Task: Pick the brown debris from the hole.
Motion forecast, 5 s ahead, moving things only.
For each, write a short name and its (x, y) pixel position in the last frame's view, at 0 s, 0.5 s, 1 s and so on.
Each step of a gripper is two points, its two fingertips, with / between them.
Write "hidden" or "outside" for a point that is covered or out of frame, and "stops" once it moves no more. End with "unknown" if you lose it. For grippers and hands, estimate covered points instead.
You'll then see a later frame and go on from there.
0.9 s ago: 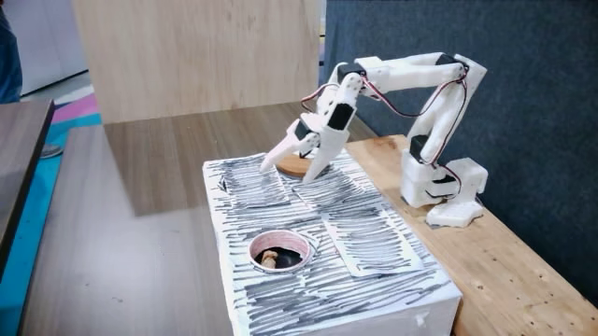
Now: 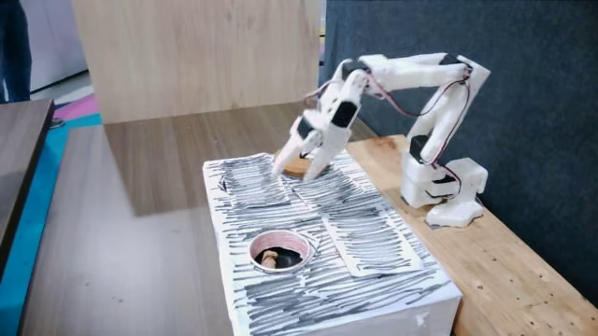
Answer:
brown debris chunk: (269, 259) (269, 259) (269, 259) hidden (269, 259) (269, 259) (282, 258) (283, 225) (293, 147) (305, 103) (298, 111)
gripper: (297, 184)/(286, 171) (312, 235)/(296, 223) (298, 255)/(282, 243) (293, 279)/(278, 267) (285, 271)/(273, 259) (282, 268)/(270, 255) (282, 267)/(281, 266) (278, 257)/(278, 256) (278, 143)/(277, 142) (290, 108)/(290, 107) (293, 99)/(293, 98)

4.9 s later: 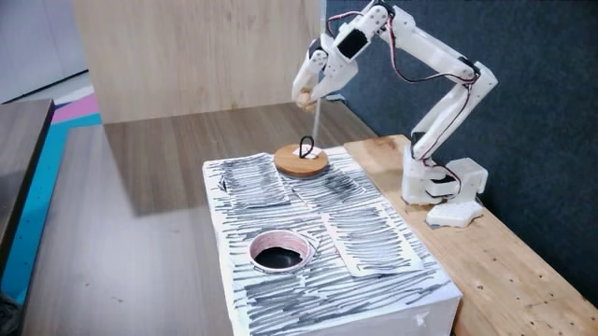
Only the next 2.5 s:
brown debris chunk: (306, 100) (269, 157) (230, 221) (192, 291) stops
gripper: (291, 102)/(291, 101) (294, 97)/(294, 96) (294, 97)/(294, 81) stops

